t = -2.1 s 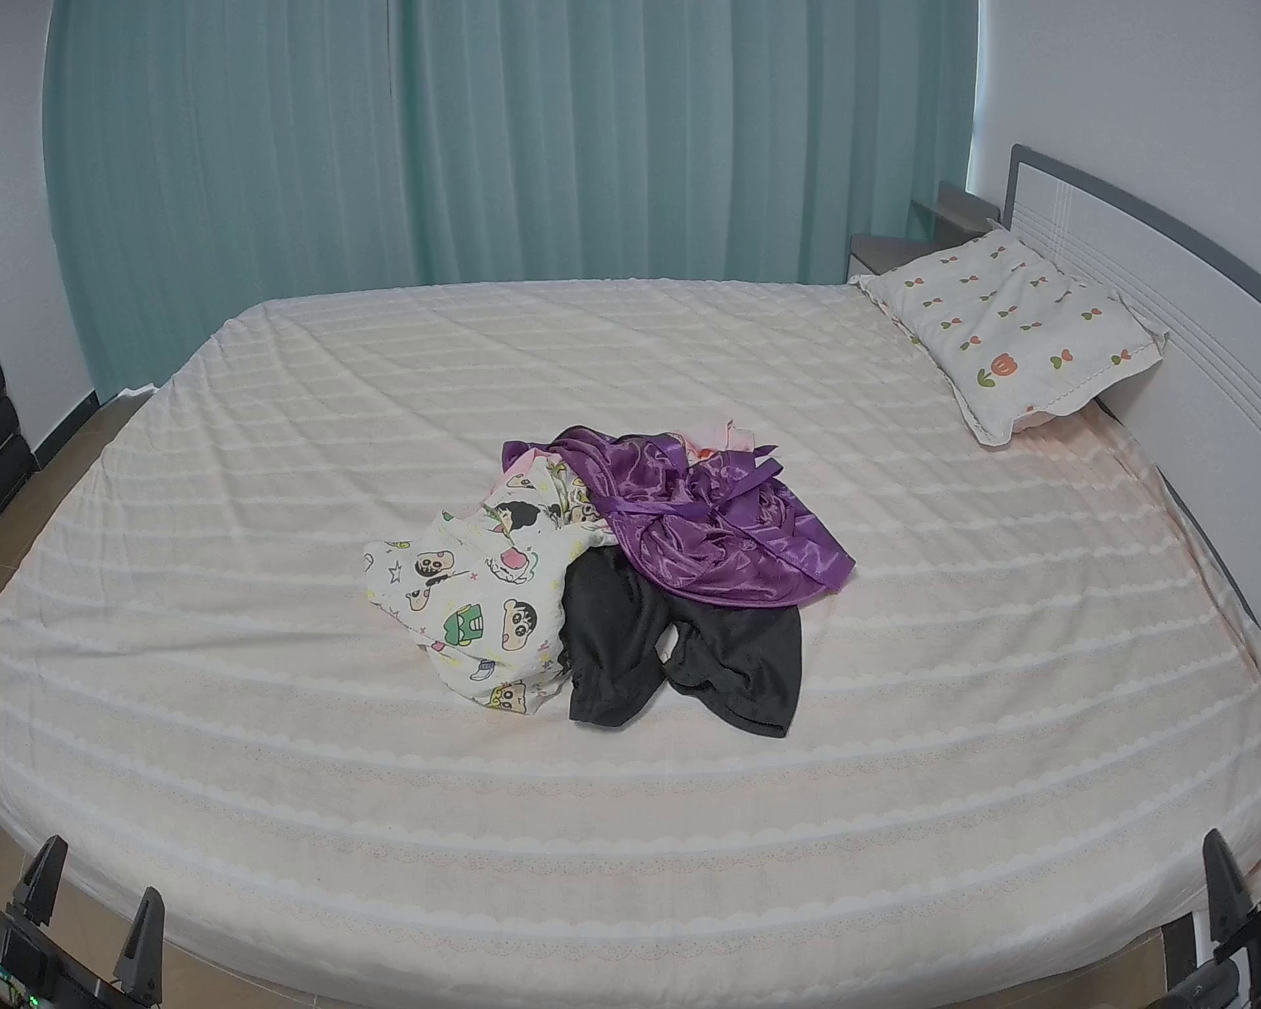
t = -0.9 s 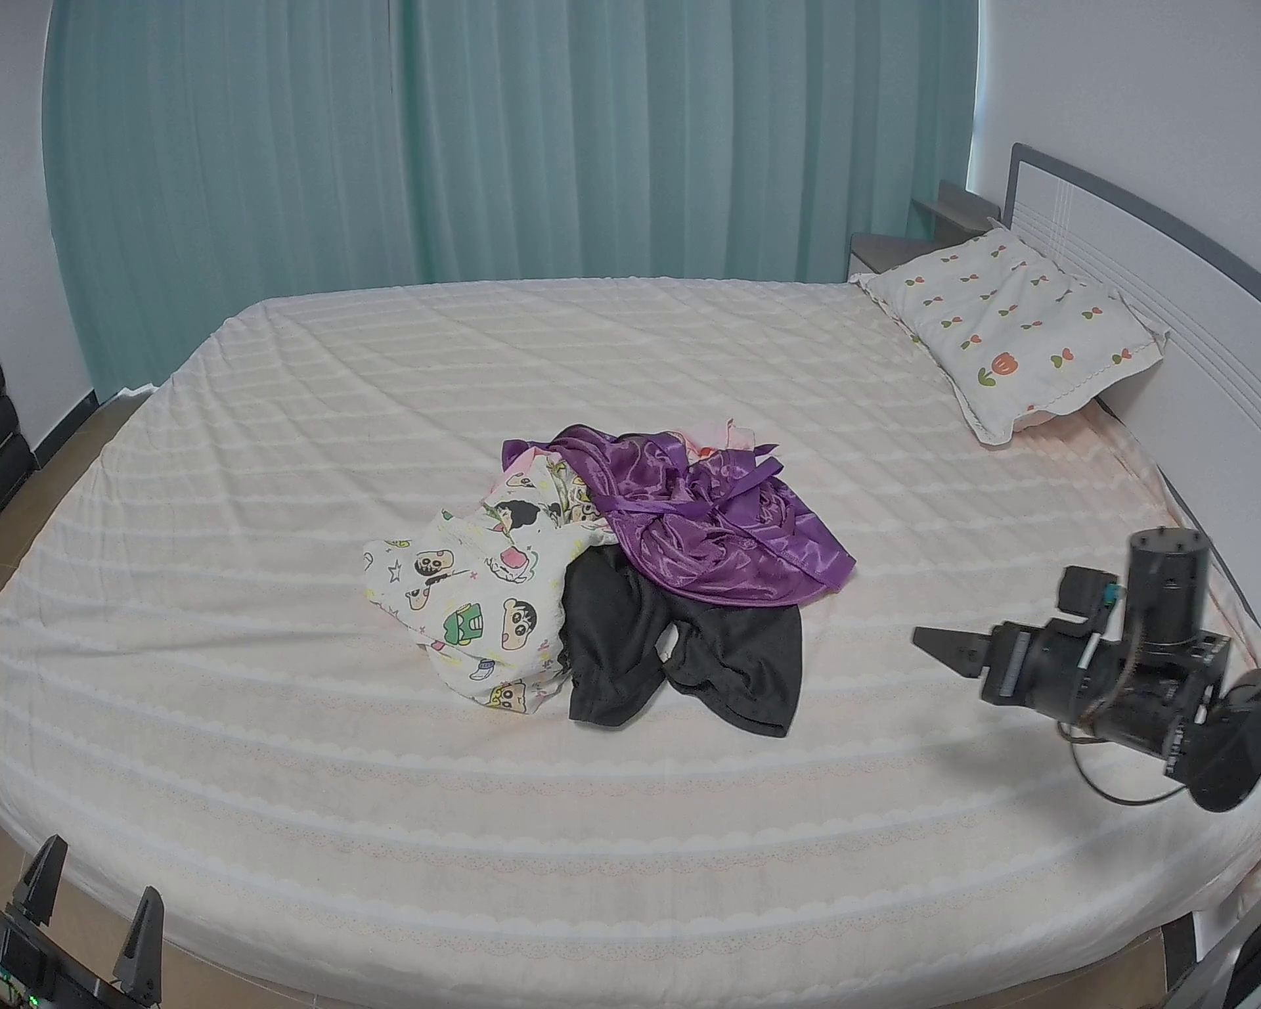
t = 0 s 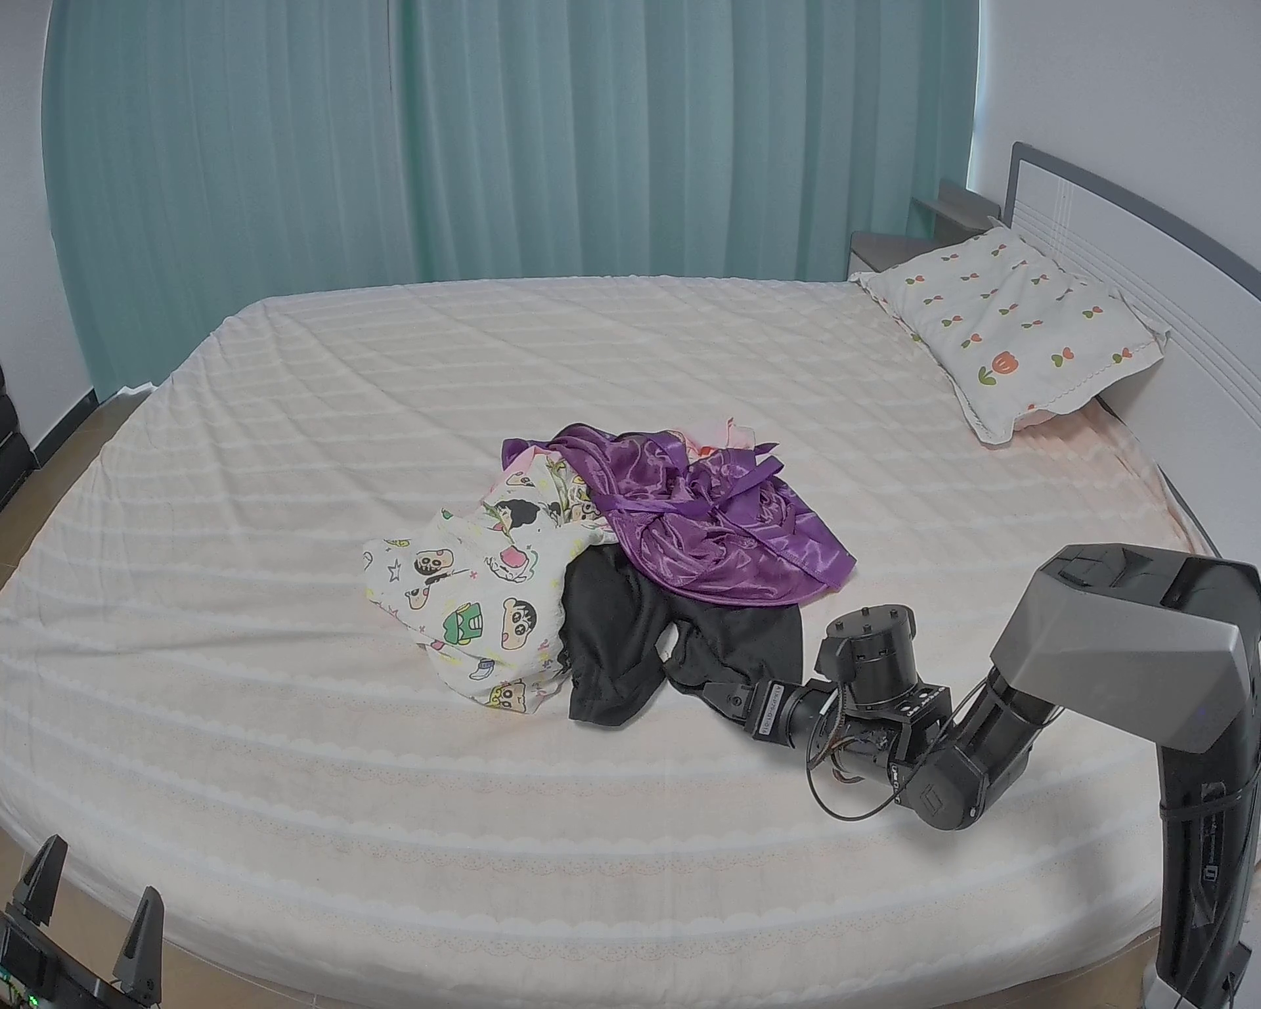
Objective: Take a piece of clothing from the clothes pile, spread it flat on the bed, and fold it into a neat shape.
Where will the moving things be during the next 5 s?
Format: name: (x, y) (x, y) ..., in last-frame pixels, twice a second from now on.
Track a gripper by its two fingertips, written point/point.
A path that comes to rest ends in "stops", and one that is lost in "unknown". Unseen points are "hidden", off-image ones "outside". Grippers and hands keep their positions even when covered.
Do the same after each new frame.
black T-shirt: (676, 623) (676, 623) (676, 623) (676, 623) (676, 623) (676, 623) (669, 621) (669, 624) (673, 625) (671, 615) (668, 598)
robot's left gripper: (62, 840)/(153, 891) (62, 840)/(153, 891) (45, 822)/(126, 871) (39, 701)/(102, 742) (255, 703)/(346, 725) (344, 760)/(440, 767) (325, 740)/(421, 737) (434, 739)/(536, 713) (547, 717)/(642, 689) (602, 682)/(618, 675) (594, 620)/(601, 615)
robot's right gripper: (712, 686)/(790, 705) (725, 696)/(753, 703) (751, 702)/(755, 704) (771, 696)/(774, 698) (769, 688)/(810, 718) (717, 673)/(783, 716) (706, 697)/(714, 701) (738, 712)/(742, 715) (768, 709)/(771, 713) (769, 705)/(772, 709) (768, 665)/(772, 668)

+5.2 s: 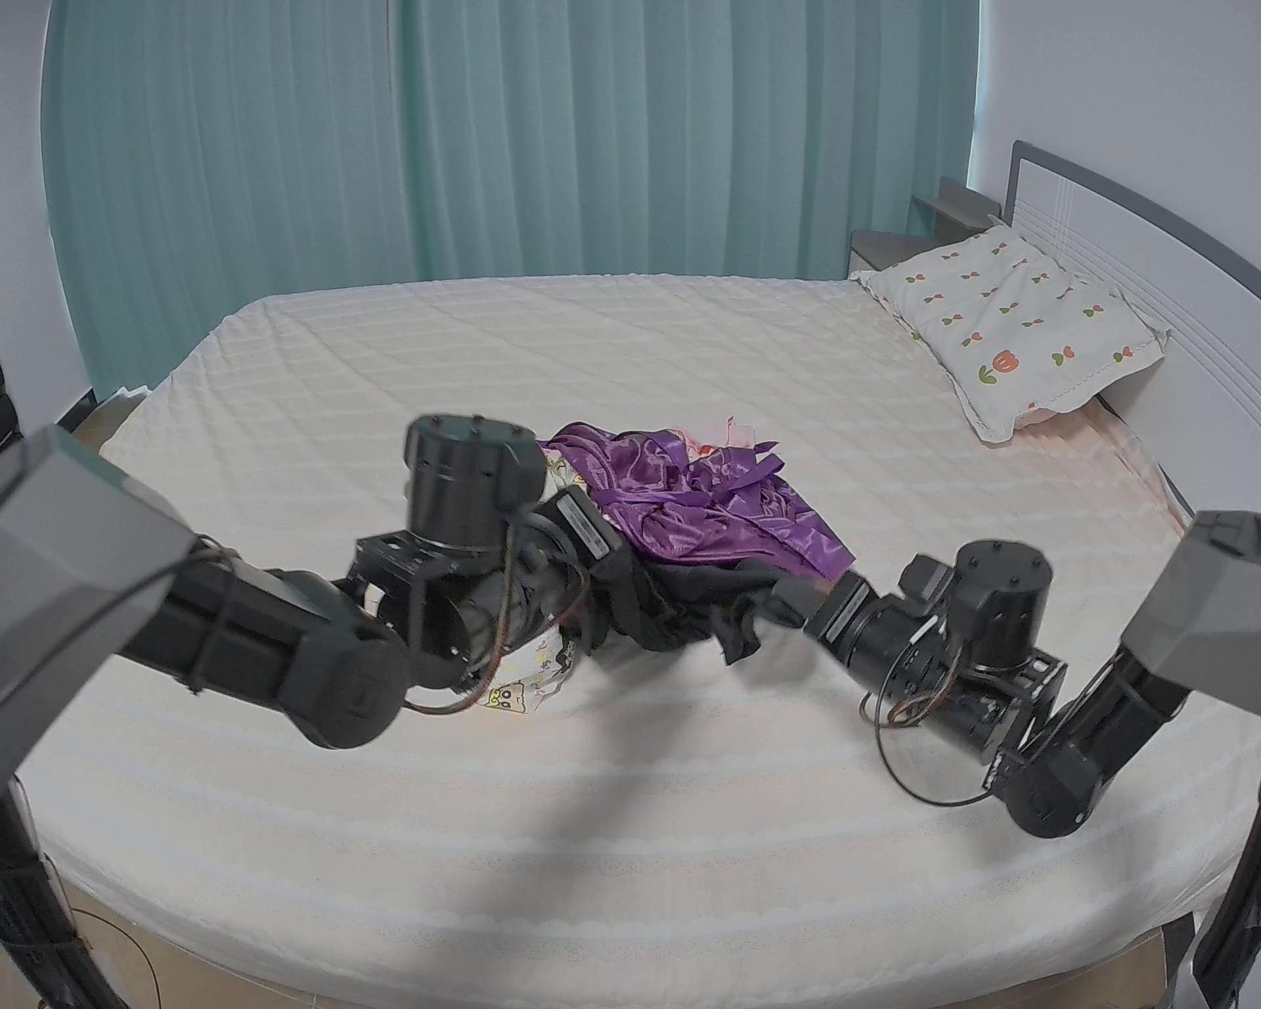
black T-shirt: (666, 591) (629, 493) (637, 555) (640, 635) (650, 648) (652, 636) (650, 626) (654, 622) (660, 622) (672, 635) (680, 646)
purple satin garment: (696, 504) hidden (686, 508) (686, 508) (690, 482) (688, 449) (686, 433) (654, 432) (597, 432) (530, 436) (463, 439)
robot's left gripper: (579, 533)/(586, 527) (447, 246)/(454, 237) (446, 344)/(453, 334) (544, 551)/(552, 544) (569, 641)/(577, 634) (561, 630)/(568, 623) (567, 624)/(575, 617) (567, 603)/(574, 596) (558, 590)/(565, 583) stops
robot's right gripper: (782, 585)/(785, 589) (911, 191)/(912, 197) (893, 298)/(894, 304) (810, 476)/(813, 481) (833, 570)/(836, 574) (861, 584)/(863, 587) (844, 605)/(846, 608) (873, 569)/(875, 572) (921, 527)/(922, 531) (944, 511)/(945, 515) (958, 500)/(959, 505)

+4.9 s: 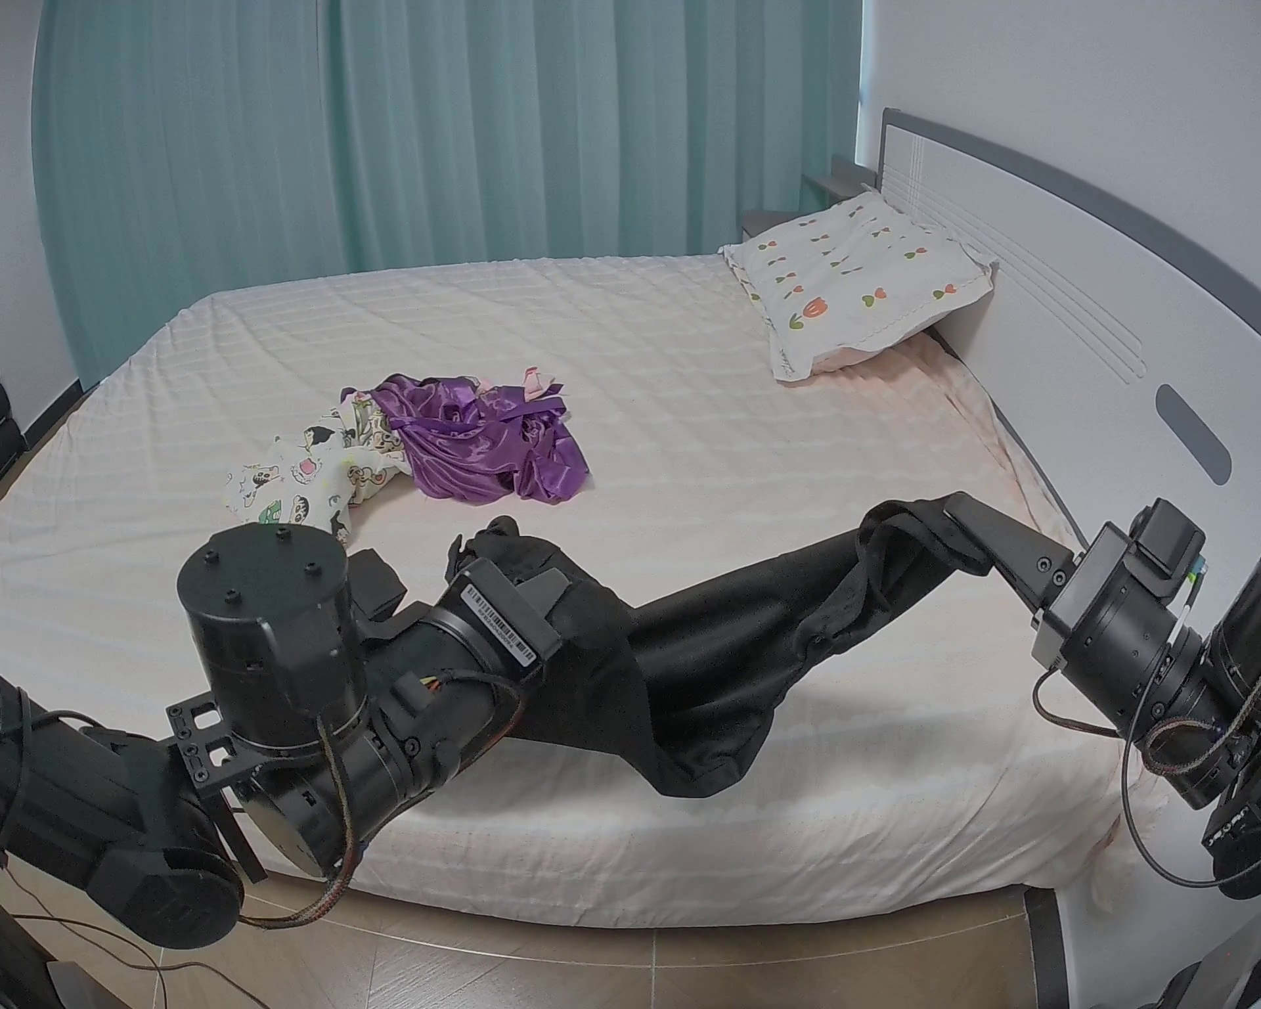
black T-shirt: (682, 646) (654, 670) (621, 700) (633, 703) (639, 707) (622, 715) (605, 723) (604, 724) (626, 721) (648, 720) (666, 704)
purple satin garment: (477, 439) (427, 442) (382, 445) (395, 426) (406, 410) (406, 413) (406, 415) (411, 416) (440, 415) (485, 415) (493, 417)
robot's left gripper: (555, 588)/(562, 581) (557, 586)/(564, 579) (550, 611)/(557, 605) (452, 568)/(459, 560) (394, 502)/(399, 492) (472, 548)/(479, 540) (496, 563)/(503, 556) (489, 567)/(497, 560) (470, 556)/(477, 549) (465, 548)/(472, 540) (443, 535)/(450, 526)
robot's right gripper: (957, 500)/(958, 505) (956, 509)/(957, 514) (951, 605)/(951, 608) (1133, 654)/(1124, 652) (1042, 572)/(1036, 573) (773, 626)/(802, 636) (732, 598)/(781, 621) (724, 601)/(776, 624) (726, 593)/(777, 618) (765, 556)/(810, 590) (941, 503)/(926, 547)

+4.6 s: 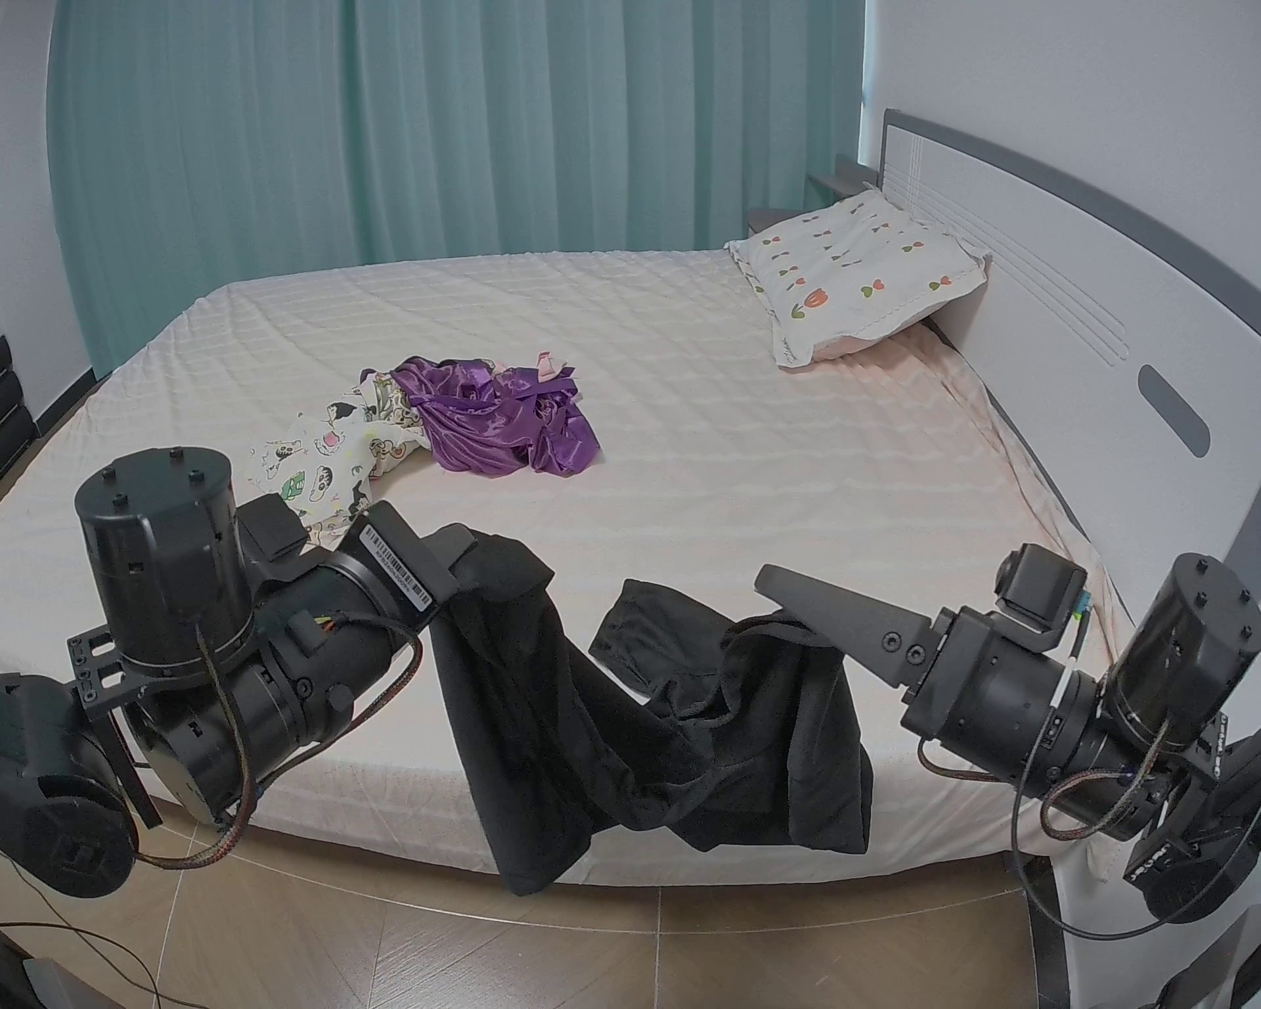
black T-shirt: (648, 721) (670, 700) (709, 591) (683, 612) (656, 632) (635, 657) (639, 700) (644, 743) (646, 769) stops
purple satin garment: (493, 416) (493, 418) (493, 418) (490, 433) (487, 449) (484, 465) (481, 482) (477, 500) (475, 510) stops
robot's left gripper: (463, 546)/(470, 539) (426, 517)/(432, 508) (269, 406)/(274, 393) (281, 370)/(285, 358) (372, 375)/(377, 366) (437, 428)/(442, 420) (472, 489)/(477, 483) (436, 534)/(492, 455) (426, 581)/(482, 504) (412, 639)/(469, 560) (420, 675)/(466, 585)
robot's right gripper: (782, 556)/(823, 590) (1010, 483)/(964, 531) outside/(1217, 274) (1189, 51)/(1117, 185) (943, 168)/(943, 272) (866, 268)/(889, 349) (824, 342)/(856, 412) (824, 432)/(864, 493) (877, 516)/(925, 570) (876, 614)/(933, 655) (827, 668)/(905, 686)

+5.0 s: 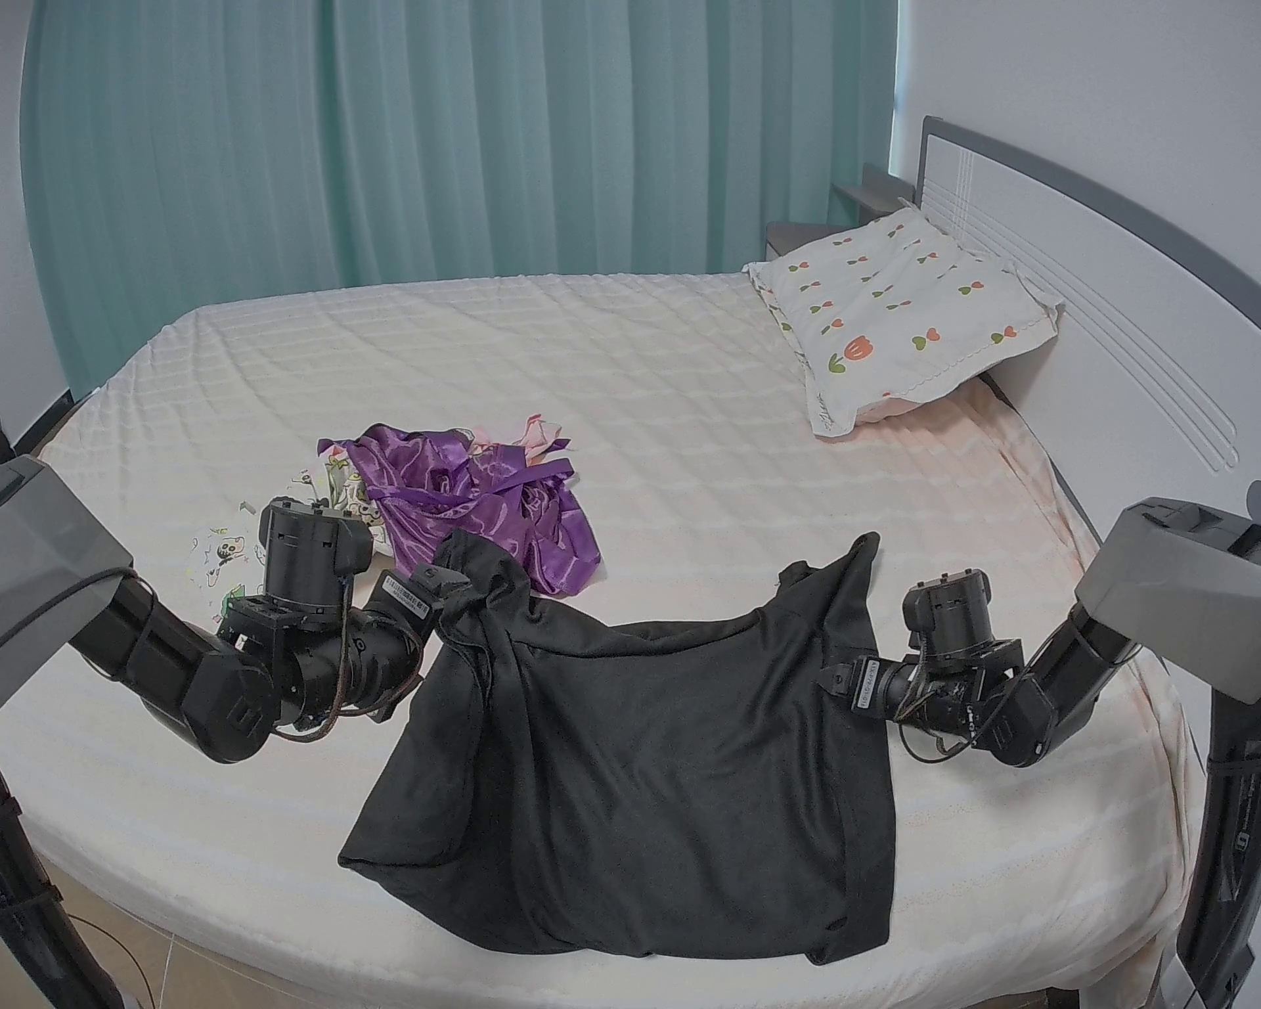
black T-shirt: (646, 769) (652, 762) (656, 759) (656, 758) (658, 755) (661, 753) (663, 752) (666, 751) (666, 755) (667, 772) (668, 782)
robot's left gripper: (420, 675)/(466, 585) (419, 677)/(463, 586) (418, 678)/(462, 587) (417, 681)/(461, 591) (416, 682)/(460, 591) (416, 682)/(460, 592) (410, 683)/(454, 594) (405, 664)/(444, 576) (407, 642)/(447, 554) (418, 643)/(466, 564) (430, 640)/(491, 580)
robot's right gripper: (827, 668)/(905, 686) (871, 651)/(946, 671) (949, 594)/(1013, 627) (906, 646)/(974, 676) (865, 761)/(950, 756) (930, 759)/(1010, 761) (948, 678)/(1017, 701) (924, 619)/(985, 657) (919, 623)/(972, 675) (920, 626)/(971, 679) (916, 633)/(968, 685)

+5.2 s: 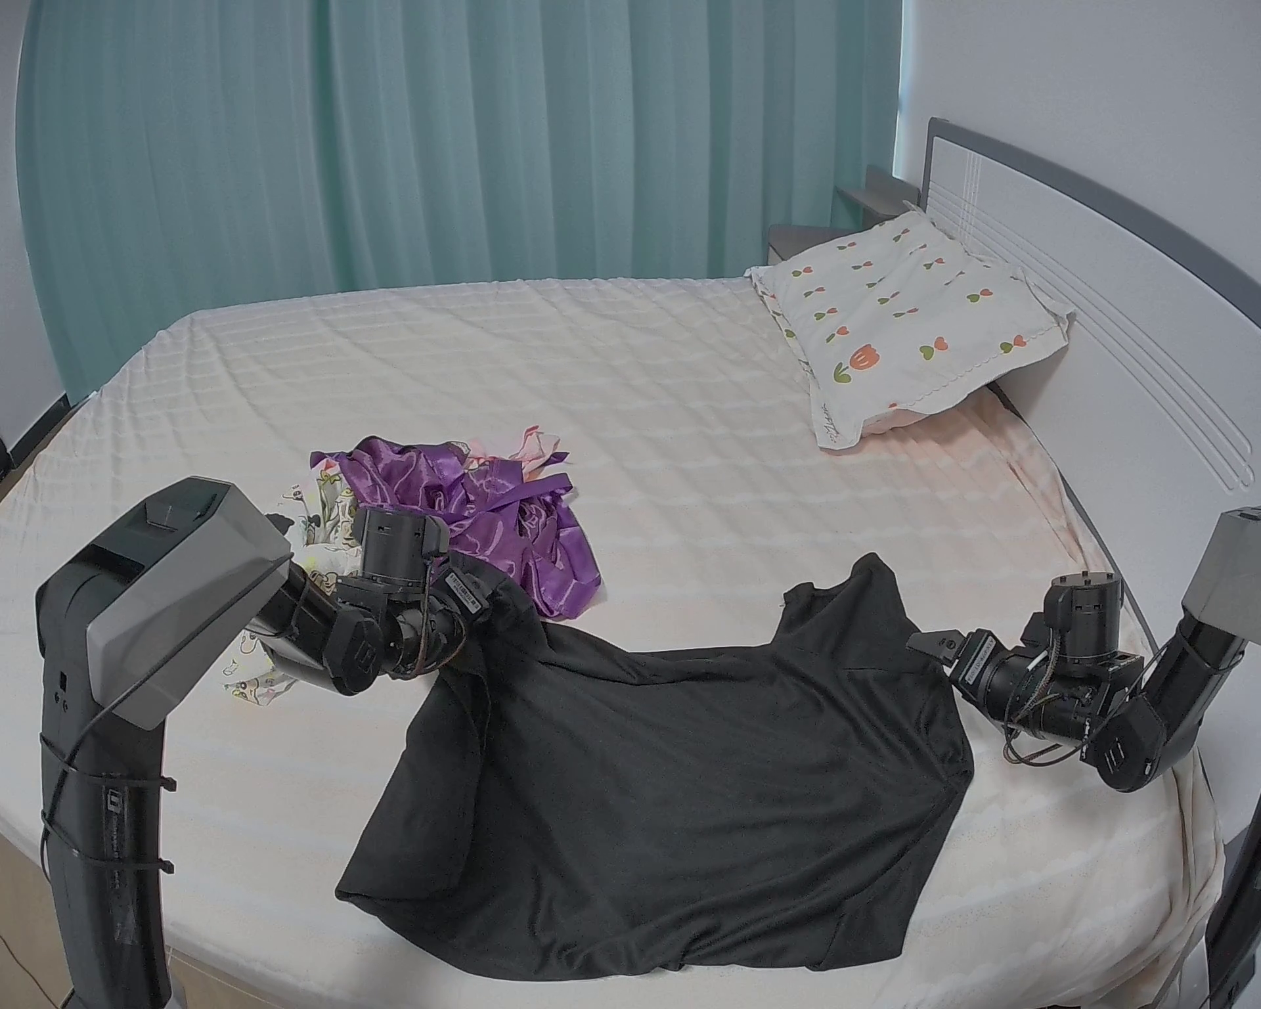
black T-shirt: (668, 782) (668, 782) (664, 778) (660, 723) (642, 727) (642, 727) (642, 716) (641, 698) (640, 684) stops
purple satin garment: (471, 526) (471, 526) (471, 526) (471, 522) (471, 518) (471, 518) (472, 510) (474, 497) (475, 487) stops
robot's left gripper: (439, 638)/(488, 593) (435, 607)/(438, 604) (412, 612)/(416, 608) (395, 589)/(398, 586) (366, 583)/(395, 544) (353, 595)/(401, 526) (333, 633)/(382, 557) (365, 726)/(422, 650) (412, 776)/(487, 717) (385, 788)/(468, 745) (404, 791)/(409, 789)
robot's right gripper: (916, 635)/(967, 686) (887, 579)/(939, 628) (870, 589)/(885, 601) (903, 477)/(906, 480) (888, 472)/(919, 509) (903, 542)/(945, 593) (906, 646)/(950, 703) (893, 693)/(936, 751) (868, 734)/(918, 787) (859, 749)/(912, 799) (860, 753)/(913, 802)

